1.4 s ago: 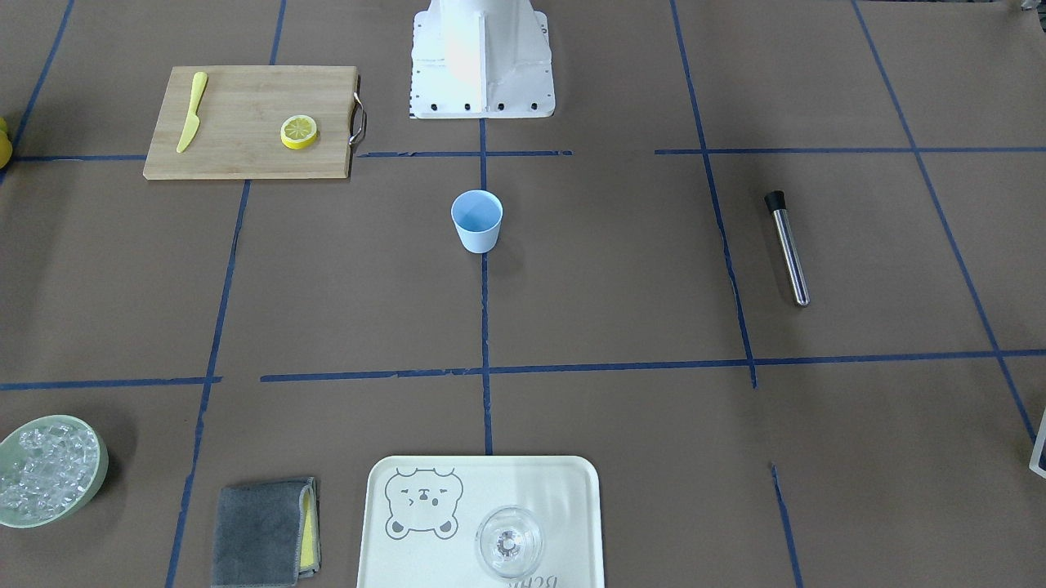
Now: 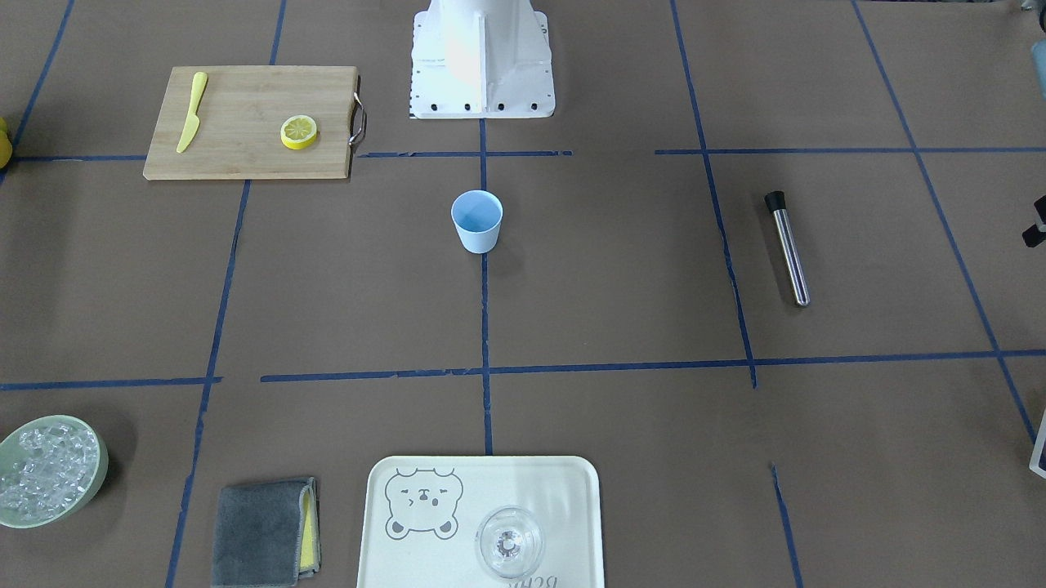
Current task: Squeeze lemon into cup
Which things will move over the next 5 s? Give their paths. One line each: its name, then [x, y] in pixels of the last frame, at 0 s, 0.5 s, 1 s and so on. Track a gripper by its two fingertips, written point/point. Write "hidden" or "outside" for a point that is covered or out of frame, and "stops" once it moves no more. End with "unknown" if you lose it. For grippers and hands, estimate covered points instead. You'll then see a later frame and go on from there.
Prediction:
robot's left gripper: outside/[1027, 242] [1015, 268]/[953, 259] [980, 275]/[920, 266] [946, 278]/[886, 270] stops
robot's right gripper: outside outside [104, 226]/[39, 229] [211, 193]/[152, 199] [293, 155]/[238, 158] [323, 136]/[270, 139] [326, 133]/[274, 136] [325, 131]/[274, 133] [325, 130]/[275, 132] [323, 131]/[279, 133] [320, 132]/[284, 134]

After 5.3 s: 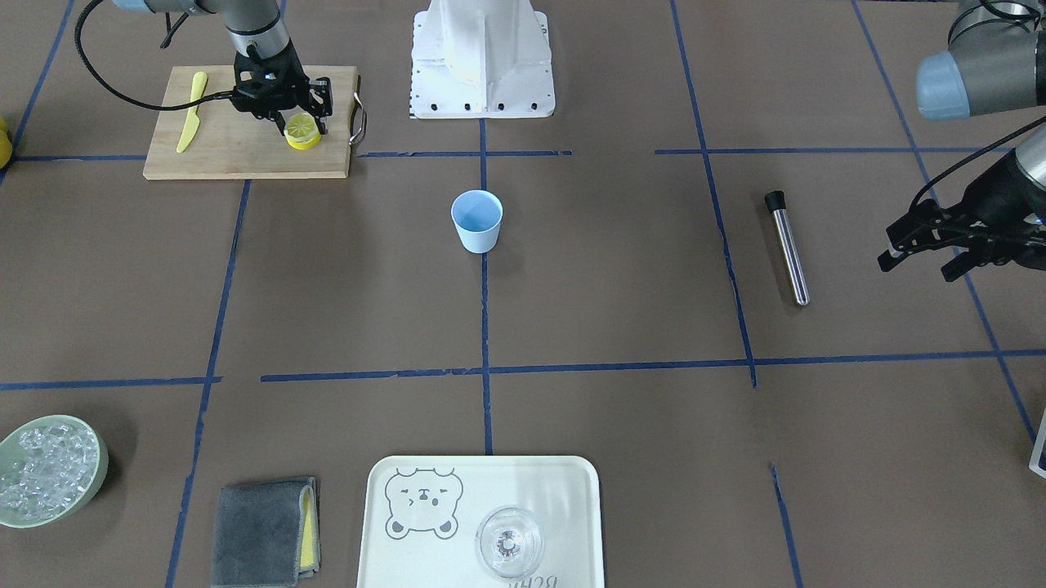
yellow lemon piece: [301, 127] [299, 122] [298, 117] [296, 111] [332, 115] [380, 143] [430, 175] [476, 204] [474, 202] [475, 207] [476, 215]
robot's left gripper: [943, 277]/[883, 267] [943, 277]/[883, 267] [943, 277]/[883, 267] [943, 278]/[884, 268] [943, 279]/[884, 269] [943, 281]/[884, 272] [945, 288]/[887, 279] [945, 290]/[888, 281] [946, 290]/[888, 281] [946, 290]/[888, 282] [928, 295]/[871, 287]
robot's right gripper: [320, 131]/[286, 133] [313, 126]/[283, 128] [307, 122]/[284, 124] [313, 112]/[285, 114] [349, 115]/[319, 116] [432, 167]/[400, 165] [490, 206]/[457, 202] [492, 202]/[460, 198] [491, 198]/[457, 193] [504, 193]/[446, 185] [448, 214]/[387, 205]

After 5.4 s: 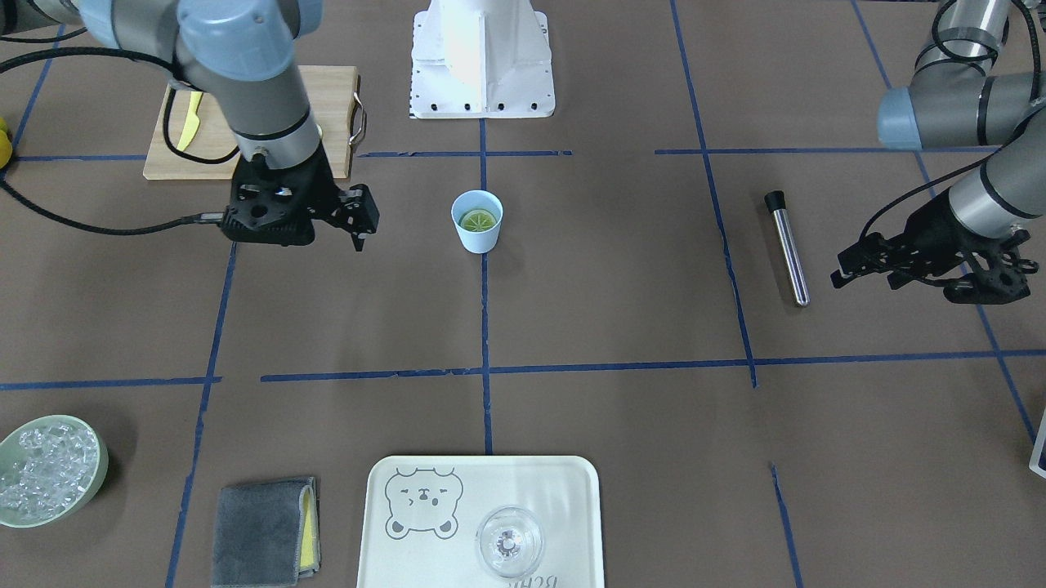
steel muddler with black tip: [788, 248] [788, 248] [788, 248] [789, 248] [790, 248] [782, 255] [767, 268] [751, 278] [715, 262] [679, 246] [638, 222]
robot's left gripper: [888, 284]/[835, 282] [846, 275]/[794, 275] [828, 263]/[777, 262] [823, 261]/[773, 261] [813, 265]/[774, 265] [798, 263]/[783, 263] [794, 274]/[777, 272] [760, 298]/[740, 294] [731, 289]/[709, 281] [691, 264]/[667, 252] [650, 238]/[627, 224]
robot's right gripper: [356, 246]/[289, 242] [227, 273]/[154, 273] [116, 276]/[38, 282] [85, 274]/[5, 280] [77, 274]/outside [74, 273]/outside [55, 267]/outside [38, 266]/outside outside outside outside

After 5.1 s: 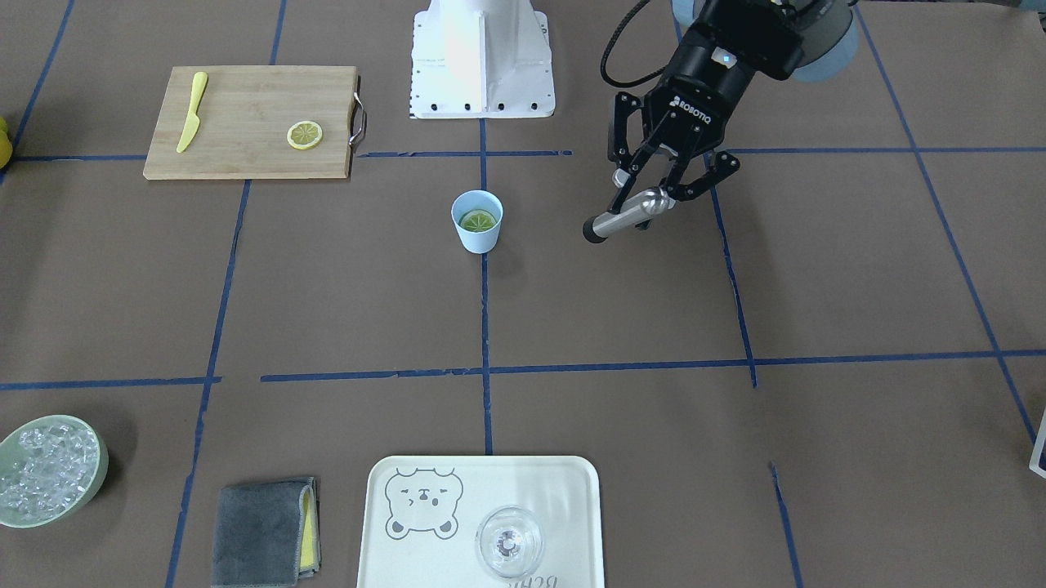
steel muddler with black tip: [628, 216] [564, 189] [500, 162] [468, 159] [466, 176] [465, 187] [464, 198] [464, 203] [461, 193] [454, 176] [456, 172]
robot's left gripper: [638, 230]/[615, 217] [578, 176]/[555, 163] [491, 151]/[471, 140] [467, 167]/[450, 157] [469, 182]/[451, 172] [468, 195]/[452, 185] [464, 208]/[448, 199] [464, 210]/[448, 201] [461, 204]/[446, 195] [453, 184]/[437, 174] [453, 170]/[436, 159]

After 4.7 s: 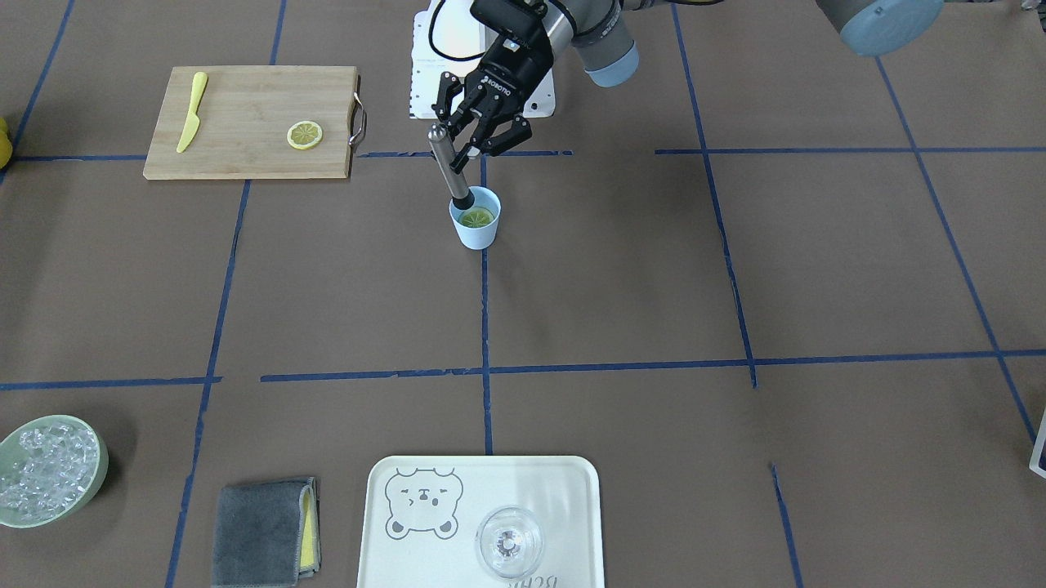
steel muddler with black tip: [451, 168] [470, 176] [545, 195] [628, 207] [718, 212] [778, 228] [815, 239] [831, 240] [848, 242] stops
robot's left gripper: [451, 172]/[435, 161] [464, 185]/[447, 172] [551, 217]/[535, 203] [625, 219]/[608, 207] [732, 231]/[714, 228] [793, 254]/[776, 255] [832, 263]/[814, 264] [851, 257]/[834, 258] [858, 258]/[841, 259] [870, 258]/[831, 262] [893, 275]/[833, 282]

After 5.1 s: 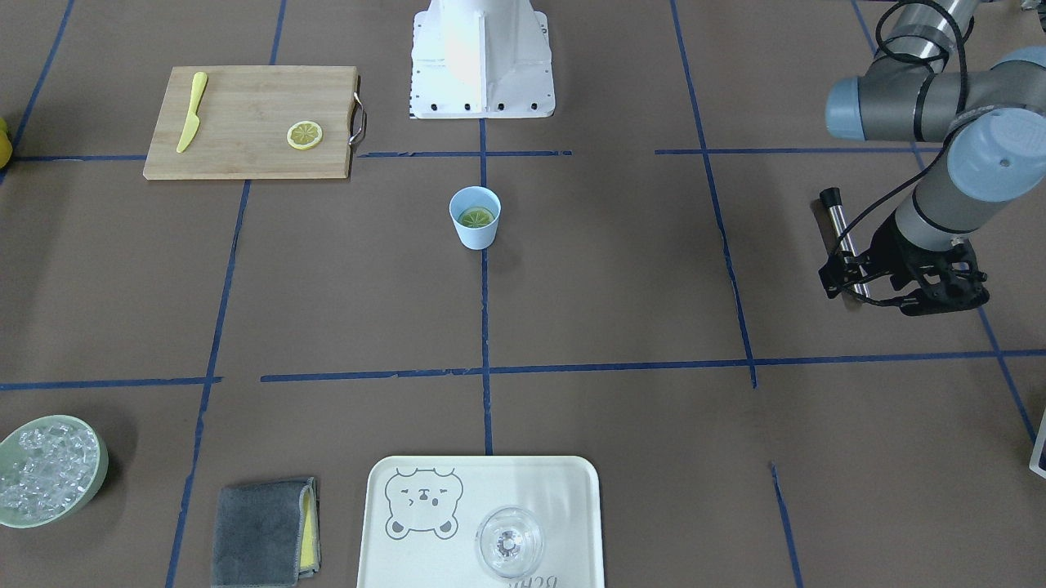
robot's left gripper: [892, 286]/[831, 293] [964, 298]/[900, 306] outside outside outside outside outside outside stops

